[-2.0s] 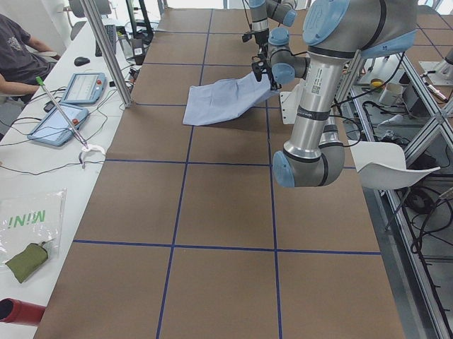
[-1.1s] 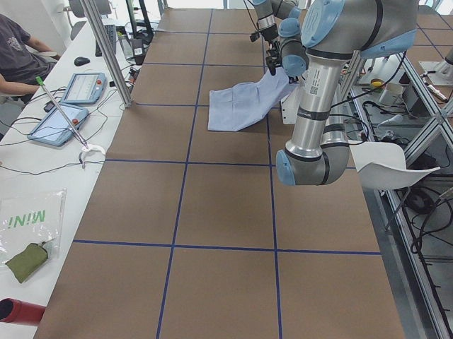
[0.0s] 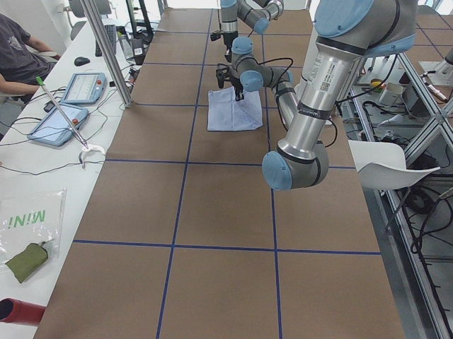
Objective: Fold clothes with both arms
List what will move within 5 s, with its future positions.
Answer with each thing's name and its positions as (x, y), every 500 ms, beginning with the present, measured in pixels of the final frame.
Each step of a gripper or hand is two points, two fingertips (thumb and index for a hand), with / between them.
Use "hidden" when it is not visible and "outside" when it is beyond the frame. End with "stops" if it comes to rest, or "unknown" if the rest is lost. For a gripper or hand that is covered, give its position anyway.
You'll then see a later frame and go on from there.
robot's left gripper: (238, 100)/(238, 100) (225, 108)/(225, 108) (220, 116)/(220, 116) (220, 120)/(220, 120) (220, 121)/(220, 120) (215, 125)/(213, 114) (213, 125)/(210, 111) (209, 127)/(207, 113) (199, 136)/(199, 121) (195, 138)/(195, 124) (186, 142)/(187, 127)
robot's right gripper: (234, 69)/(235, 69) (222, 77)/(222, 77) (214, 82)/(214, 82) (209, 88)/(210, 88) (208, 89)/(209, 88) (206, 90)/(210, 84) (206, 90)/(212, 84) (213, 100)/(216, 92) (210, 109)/(210, 99) (198, 111)/(197, 101) (187, 101)/(187, 91)

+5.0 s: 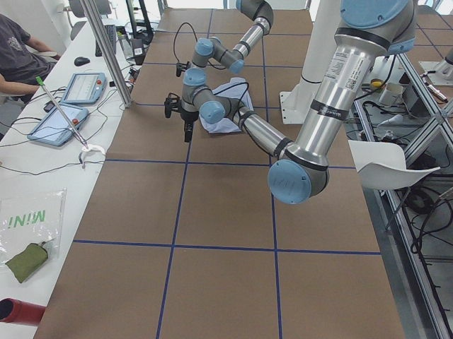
hand on the left: (37, 87)/(35, 93) (37, 87)/(35, 93) (37, 87)/(35, 93) (37, 87)/(35, 93) (37, 87)/(35, 93) (37, 86)/(36, 91) (38, 84)/(37, 89) (39, 83)/(39, 87) (33, 75)/(36, 78) (34, 72)/(38, 76) (43, 79)/(49, 84)
robot's left gripper: (187, 141)/(188, 126) (164, 154)/(169, 138) (149, 180)/(161, 164) (155, 213)/(167, 193) (162, 221)/(170, 199) (172, 238)/(178, 215) (184, 237)/(191, 214) (194, 251)/(203, 227) stops
robot's right gripper: (188, 103)/(188, 93) (177, 67)/(178, 59) (182, 31)/(181, 24) (199, 14)/(197, 7) (208, 11)/(207, 4) (213, 10)/(213, 2) (214, 10)/(214, 2) (215, 8)/(216, 1) (223, 7)/(225, 1) (230, 5)/outside (230, 5)/outside

